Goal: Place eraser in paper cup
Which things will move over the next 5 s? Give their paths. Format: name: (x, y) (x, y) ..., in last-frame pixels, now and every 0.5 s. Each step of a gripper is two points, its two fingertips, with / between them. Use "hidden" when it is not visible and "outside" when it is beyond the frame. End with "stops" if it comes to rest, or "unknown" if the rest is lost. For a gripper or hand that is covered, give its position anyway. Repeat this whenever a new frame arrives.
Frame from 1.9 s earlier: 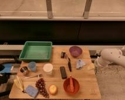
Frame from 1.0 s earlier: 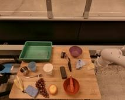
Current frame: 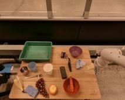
robot's right gripper: (88, 69)/(101, 68) (85, 68)/(97, 66) (78, 68)/(89, 64) (69, 70)/(79, 64) (68, 70)/(79, 64) (62, 71)/(72, 64) (59, 75)/(69, 66) (58, 76)/(67, 67) (60, 75)/(69, 67) (60, 74)/(70, 67) (59, 75)/(68, 67)

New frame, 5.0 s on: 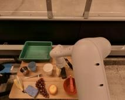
black eraser: (63, 73) (63, 73) (63, 73) (63, 73) (63, 72) (64, 72) (65, 70) (66, 62) (62, 57) (55, 61) (49, 61)
robot's right gripper: (59, 75)/(68, 67) (57, 75)/(66, 67) (58, 74)/(67, 67) (60, 75)/(69, 68) (63, 73)/(67, 70) (65, 71)/(65, 71) (66, 69)/(66, 69) (67, 61)/(68, 61) (64, 56)/(64, 56) (57, 59)/(57, 58) (50, 60)/(51, 59)

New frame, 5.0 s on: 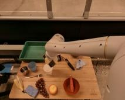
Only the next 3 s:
black eraser: (49, 61) (47, 62) (46, 62) (46, 63) (46, 65) (45, 68) (44, 71)
white paper cup: (48, 69) (48, 69) (48, 69) (48, 69) (48, 69) (46, 70) (45, 72)
robot's right gripper: (50, 60)/(51, 59) (48, 60)/(48, 60) (47, 61)/(48, 60) (46, 64)/(48, 61) (44, 67)/(49, 60) (45, 68)/(51, 60) (46, 67)/(52, 60)

